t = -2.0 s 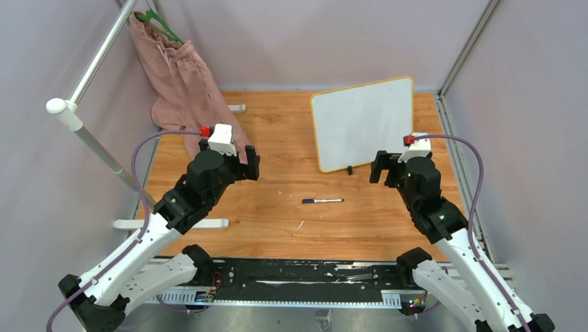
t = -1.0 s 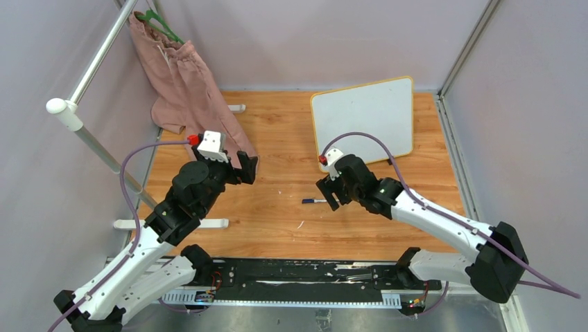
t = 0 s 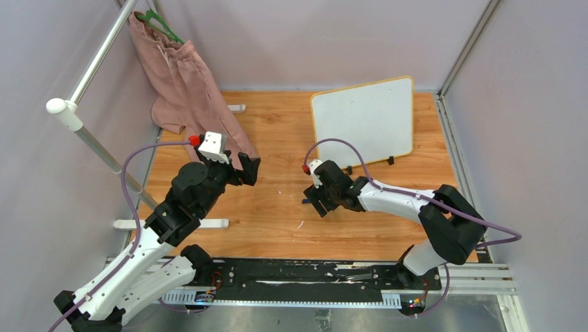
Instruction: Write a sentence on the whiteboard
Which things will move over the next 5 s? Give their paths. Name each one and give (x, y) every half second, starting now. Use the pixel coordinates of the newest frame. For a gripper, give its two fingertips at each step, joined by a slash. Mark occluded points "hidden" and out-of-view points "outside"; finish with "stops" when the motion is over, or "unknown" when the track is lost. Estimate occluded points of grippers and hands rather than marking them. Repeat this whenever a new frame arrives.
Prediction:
white marker pen: (324, 201) (324, 201) (324, 204) (323, 209) (322, 214) (322, 210) (327, 212) (327, 208) (326, 205) (319, 202) (311, 200)
dark blue marker cap: (308, 201) (308, 201) (307, 203) (307, 206) (306, 208) (310, 197) (318, 198) (319, 192) (321, 186) (313, 184) (306, 182)
robot's left gripper: (230, 151)/(259, 157) (230, 151)/(258, 157) (230, 151)/(259, 157) (231, 151)/(259, 157) (232, 152)/(259, 157) (232, 152)/(259, 158) (233, 153)/(260, 159) (239, 155)/(265, 160) (265, 169)/(285, 175) (291, 176)/(303, 183) (299, 173)/(305, 177)
robot's right gripper: (317, 209)/(331, 197) (315, 201)/(331, 189) (313, 208)/(329, 196) (317, 208)/(329, 201) (324, 216)/(331, 212) (323, 213)/(325, 211) (328, 215)/(328, 215) (334, 212)/(334, 212) (327, 206)/(327, 206) (310, 197)/(310, 197) (305, 199)/(305, 199)

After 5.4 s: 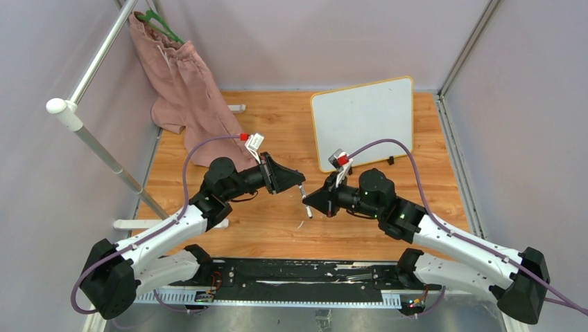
white marker pen: (305, 198) (305, 198) (304, 200) (313, 203) (340, 197) (347, 198) (349, 198) (348, 198) (359, 194) (385, 191) (403, 191)
dark blue marker cap: (300, 181) (299, 181) (297, 182) (290, 167) (278, 183) (268, 203) (267, 208) stops
robot's left gripper: (304, 177)/(304, 177) (303, 176)/(304, 176) (300, 176)/(301, 176) (291, 162)/(292, 162) (279, 172)/(281, 172) (266, 206)/(268, 206) (266, 207)/(269, 207) (263, 206)/(272, 205) (263, 178)/(285, 179) (306, 164)/(332, 167) (330, 170)/(354, 167)
robot's right gripper: (304, 199)/(304, 199) (296, 197)/(304, 189) (296, 193)/(296, 193) (306, 201)/(307, 201) (336, 190)/(336, 190) (344, 195)/(344, 195) (345, 195)/(345, 195) (345, 195)/(345, 195) (352, 191)/(353, 191) (383, 185)/(384, 185) (401, 184)/(402, 184)

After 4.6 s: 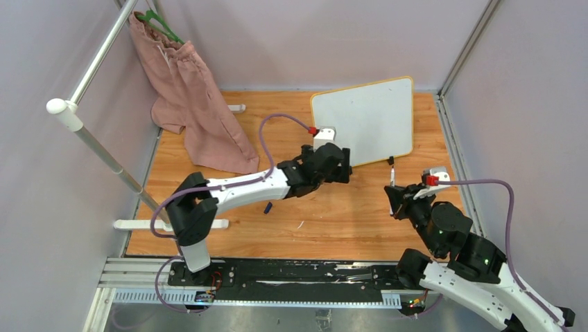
white marker pen: (392, 190) (407, 191) (416, 192) (420, 193) (421, 194) (420, 194) (419, 194) (409, 194) (397, 192) stops
yellow-framed whiteboard: (363, 124) (363, 124) (363, 124) (363, 124) (361, 124) (355, 126) (350, 127) (331, 130) (315, 132) (321, 133) (321, 133)
robot's left gripper: (318, 165)/(345, 168) (335, 173)/(358, 170) (339, 179)/(360, 175) (340, 175)/(358, 173) (340, 171)/(353, 169) (342, 170)/(350, 169) (339, 171)/(342, 170) (310, 178)/(314, 177) (298, 182)/(302, 182) (301, 180)/(305, 180) (299, 181)/(308, 181)
robot's right gripper: (389, 185)/(389, 185) (404, 184)/(405, 184) (412, 185)/(413, 185) (417, 186)/(418, 186) (419, 188)/(420, 187) (420, 187)/(421, 187) (419, 188)/(420, 188) (408, 187)/(408, 187) (392, 186)/(392, 186) stops

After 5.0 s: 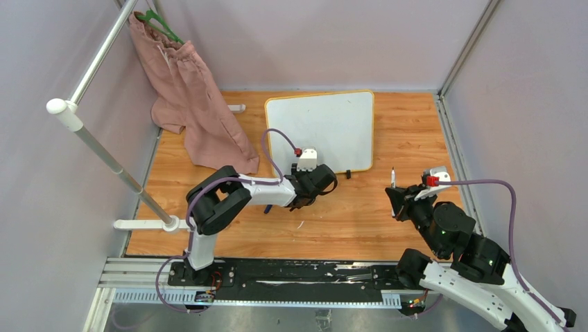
white marker pen: (393, 192) (391, 193) (366, 195) (328, 199) (314, 201) (309, 202) (306, 196) (298, 168) (290, 155) stops
robot's left gripper: (298, 181)/(308, 182) (284, 193)/(305, 195) (275, 167)/(298, 173) (293, 170)/(299, 187) (302, 178)/(304, 195) (304, 188)/(304, 193) (303, 187)/(303, 189) (285, 155)/(284, 156) (279, 147)/(278, 148) (284, 148)/(283, 148) (285, 149)/(284, 149)
robot's right gripper: (390, 186)/(390, 186) (388, 188)/(388, 187) (357, 189)/(357, 189) (318, 198)/(318, 198) (304, 202)/(304, 201) (300, 203)/(301, 202) (300, 206)/(301, 197) (305, 182)/(314, 160) (291, 159)/(298, 145) (292, 151)/(295, 145) (291, 149)/(293, 144)

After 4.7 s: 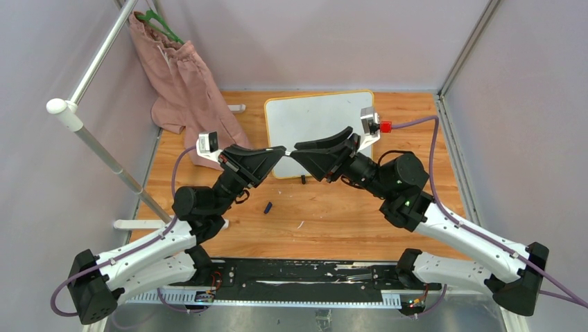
white marker pen: (293, 153) (294, 152) (294, 153) (295, 155) (296, 156) (296, 155) (295, 154) (309, 159) (322, 166) (336, 173) (330, 172)
robot's left gripper: (284, 148)/(283, 149) (285, 149)/(284, 149) (285, 149)/(285, 150) (286, 150)/(286, 150) (286, 150)/(286, 151) (287, 151)/(287, 151) (286, 150)/(285, 150) (278, 151)/(278, 157) (241, 149)/(266, 152) (248, 145)/(268, 143) (252, 131)/(272, 133)
robot's right gripper: (292, 151)/(295, 144) (290, 150)/(292, 146) (290, 152)/(291, 151) (292, 154)/(292, 153) (292, 157)/(294, 152) (292, 159)/(295, 152) (290, 156)/(291, 154) (302, 157)/(303, 155) (344, 167)/(346, 166) (334, 170)/(336, 169) (324, 168)/(326, 167)

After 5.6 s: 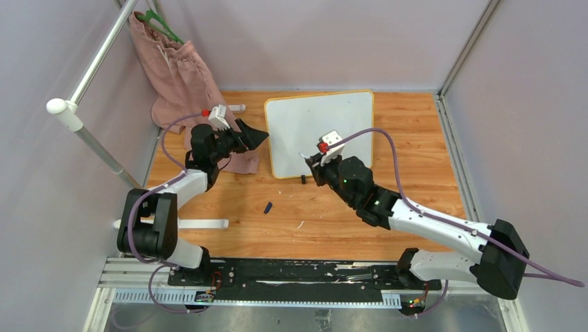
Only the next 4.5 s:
white marker pen: (315, 166) (306, 157) (300, 153) (296, 149) (293, 147) (292, 143) (291, 139) (290, 136) (290, 135) (292, 140)
robot's left gripper: (254, 136)/(267, 133) (262, 139)/(271, 137) (265, 140)/(271, 138) (271, 143)/(277, 142) (271, 145)/(276, 144) stops
robot's right gripper: (308, 158)/(309, 157) (299, 148)/(301, 147) (292, 145)/(294, 144) (290, 141)/(292, 140) (286, 141)/(288, 140) (287, 135)/(289, 134) (286, 133)/(287, 132) (284, 128)/(286, 128) (285, 129)/(287, 128) (286, 134)/(288, 133)

